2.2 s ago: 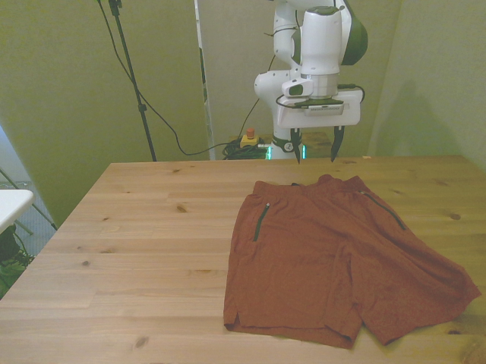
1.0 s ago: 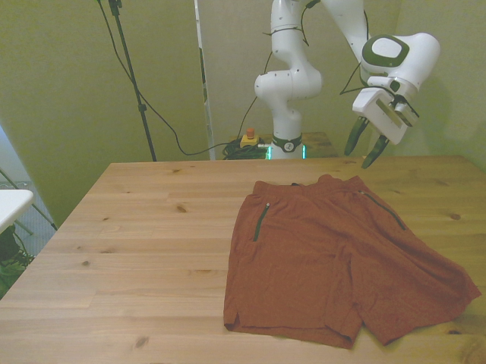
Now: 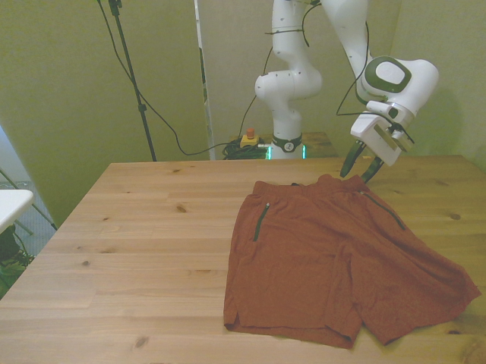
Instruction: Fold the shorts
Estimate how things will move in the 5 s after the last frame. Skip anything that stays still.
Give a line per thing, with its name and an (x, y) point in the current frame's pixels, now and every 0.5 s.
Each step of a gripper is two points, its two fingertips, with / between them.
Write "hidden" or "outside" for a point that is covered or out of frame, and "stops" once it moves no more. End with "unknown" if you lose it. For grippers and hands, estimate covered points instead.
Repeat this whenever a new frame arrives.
rust-orange shorts: (334, 263) (334, 263) (334, 263) (335, 262) (336, 259) (333, 259) (331, 259) (325, 256) (311, 252) (307, 255) (307, 255)
gripper: (345, 174)/(359, 184) (345, 176)/(358, 185) (349, 179)/(356, 184) (357, 180)/(358, 181) (361, 161)/(361, 161) (340, 150)/(340, 150) (319, 157)/(319, 157) (310, 148)/(310, 148) (278, 145)/(278, 145) (261, 174)/(261, 174) (251, 179)/(259, 176)

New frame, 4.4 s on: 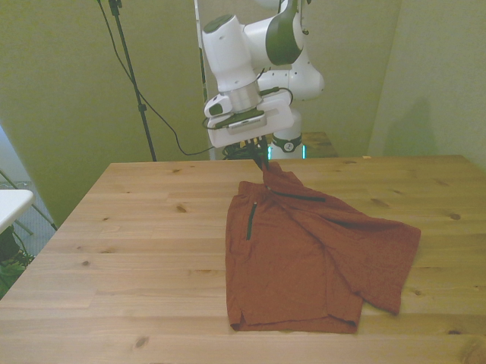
gripper: (263, 169)/(263, 169) (254, 178)/(258, 177) (234, 176)/(249, 171) (212, 170)/(240, 164) (286, 149)/(318, 148) (340, 166)/(358, 177) (381, 184)/(388, 198) (381, 199)/(390, 210) (370, 217)/(383, 226) (377, 217)/(392, 225) (377, 214)/(392, 219)

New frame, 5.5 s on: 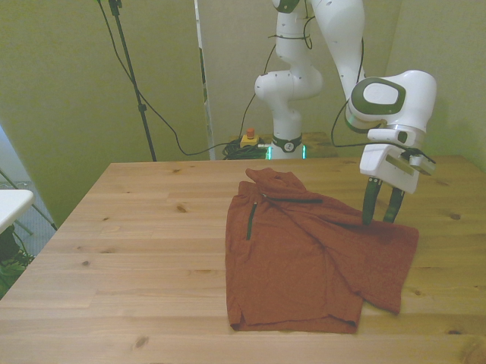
rust-orange shorts: (307, 255) (307, 255) (306, 255) (308, 253) (312, 249) (298, 255) (288, 263) stops
gripper: (368, 222)/(385, 227) (366, 230)/(384, 235) (370, 233)/(379, 236) (374, 234)/(376, 235) (372, 213)/(372, 213) (318, 203)/(318, 203) (268, 217)/(268, 217) (249, 236)/(249, 236) (218, 218)/(233, 220) (259, 173)/(287, 174) (281, 117)/(313, 115)

